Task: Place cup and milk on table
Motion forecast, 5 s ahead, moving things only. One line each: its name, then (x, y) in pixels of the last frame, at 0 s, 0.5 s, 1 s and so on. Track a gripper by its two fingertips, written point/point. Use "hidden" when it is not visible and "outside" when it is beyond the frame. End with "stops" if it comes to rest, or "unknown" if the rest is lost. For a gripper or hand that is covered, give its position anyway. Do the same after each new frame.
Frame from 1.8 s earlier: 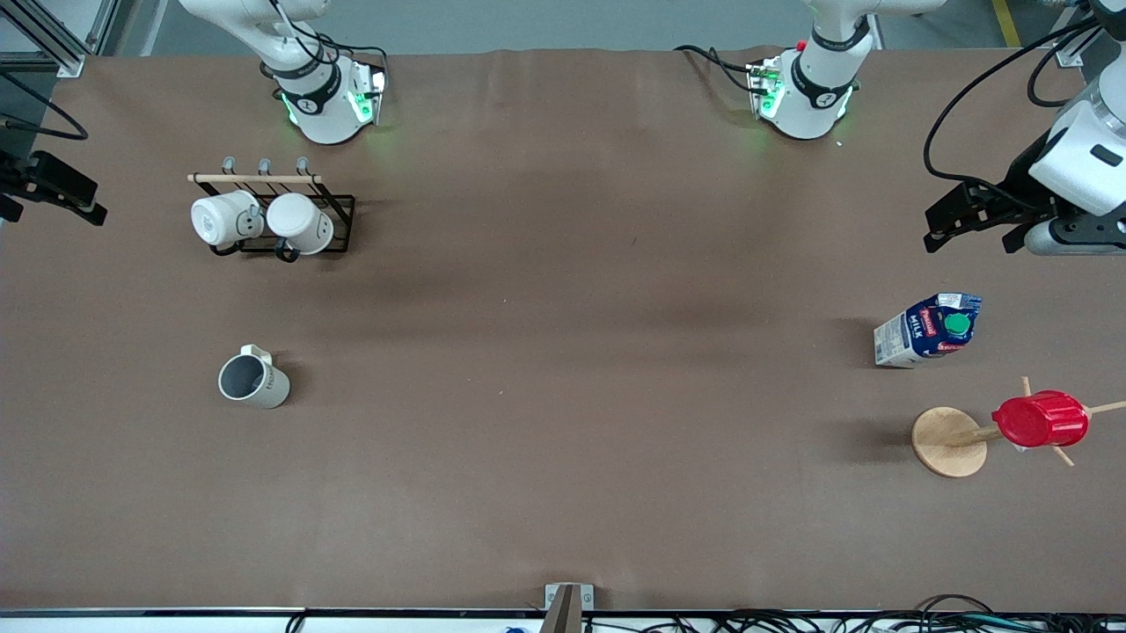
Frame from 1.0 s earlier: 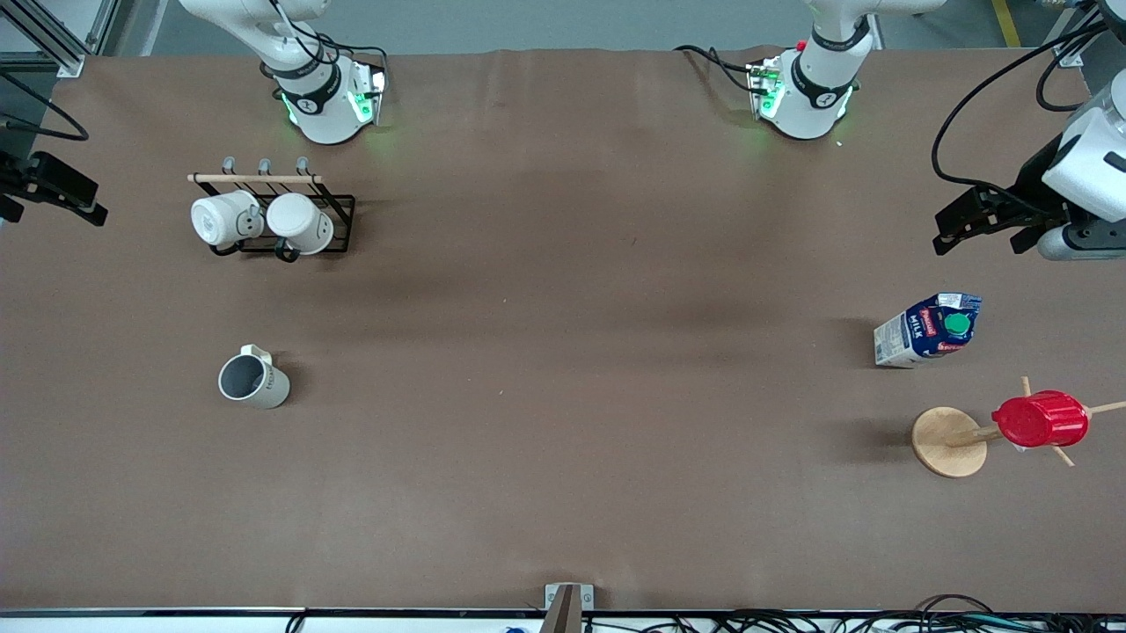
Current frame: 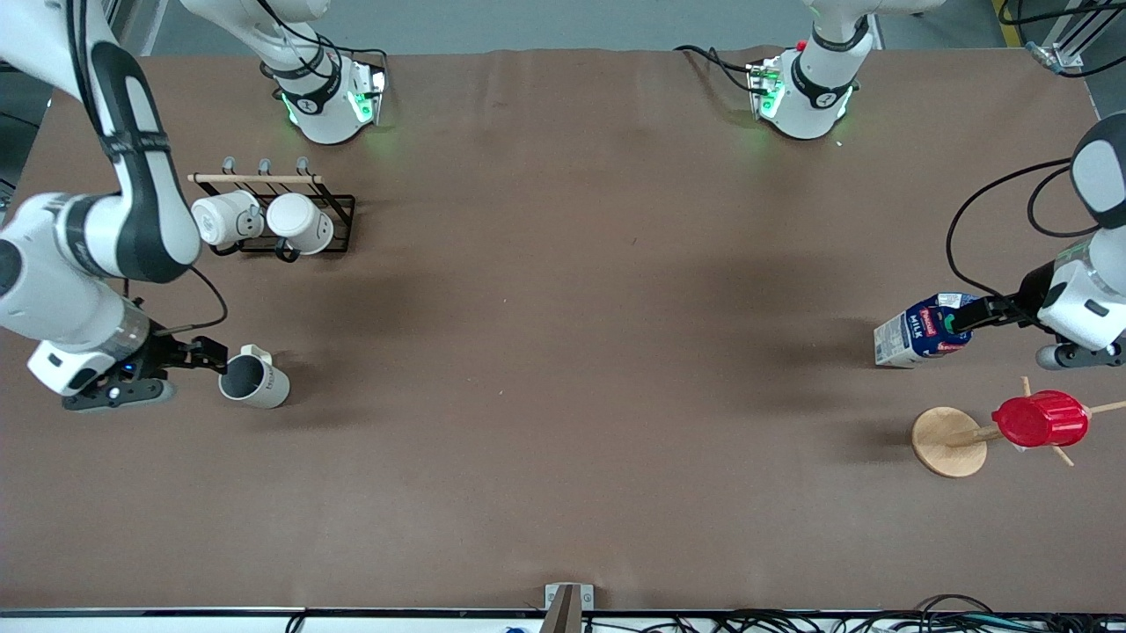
grey mug: (253, 378) (253, 378) (254, 377) (258, 374) (372, 353) (507, 341) (560, 337) (566, 334) stops
blue and white milk carton: (925, 331) (925, 331) (925, 331) (925, 331) (925, 331) (925, 326) (875, 324) (787, 324) (703, 323) (657, 318) (645, 318)
robot's left gripper: (957, 330)/(1017, 323) (940, 339)/(994, 331) (927, 337)/(978, 329) (926, 338)/(970, 331) (931, 337)/(970, 332) (948, 331)/(965, 330) (922, 334)/(939, 334) (816, 338)/(833, 338) (714, 326)/(730, 324) (662, 319)/(677, 317) (646, 313)/(662, 311)
robot's right gripper: (166, 377)/(221, 369) (191, 391)/(241, 380) (218, 392)/(245, 386) (232, 382)/(234, 382) (345, 363)/(347, 363) (503, 346)/(505, 346) (550, 332)/(552, 333) (551, 330)/(557, 331) (514, 329)/(557, 338) (335, 303)/(392, 332) (164, 239)/(233, 260)

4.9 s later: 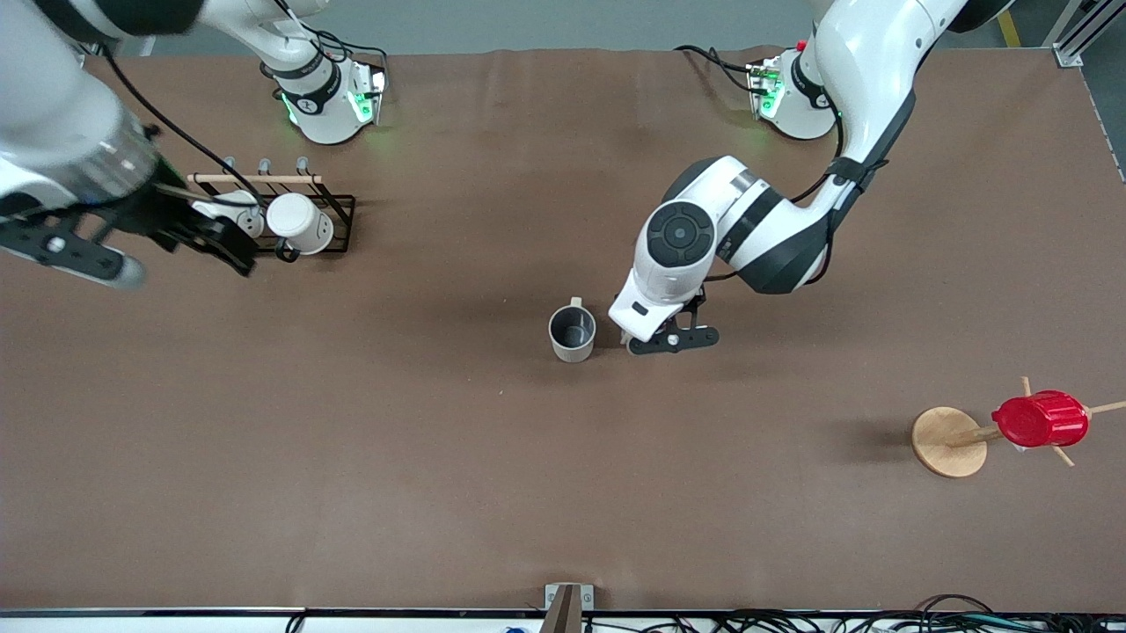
robot's left gripper: (647, 313)/(663, 311) (642, 312)/(657, 310) (638, 311)/(653, 309) (636, 314)/(651, 312) (633, 317)/(648, 316) (626, 319)/(656, 316) (613, 314)/(670, 308) (715, 319)/(776, 302) (832, 299)/(898, 291) (938, 251)/(1009, 251) (971, 235)/(1046, 239)
robot's right gripper: (179, 247)/(247, 269) (51, 210)/(127, 222) (55, 220)/(131, 231) (59, 225)/(134, 236) stops

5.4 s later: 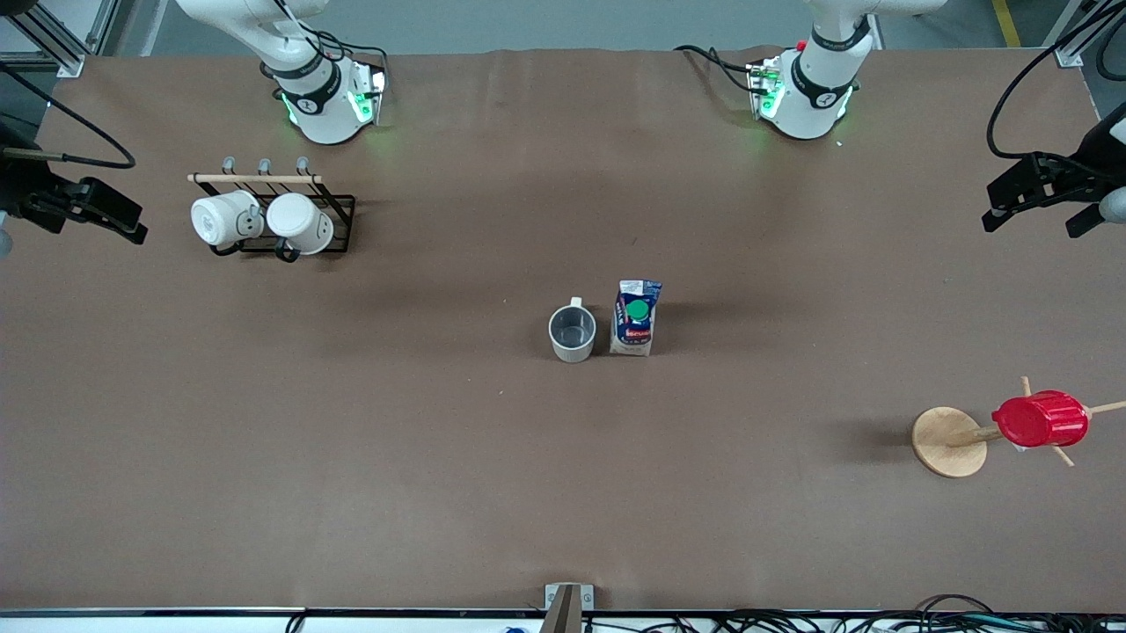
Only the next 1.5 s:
robot's left gripper: (988, 228)/(1065, 232) (987, 241)/(1061, 244) (985, 251)/(1060, 254) (969, 252)/(1043, 255)

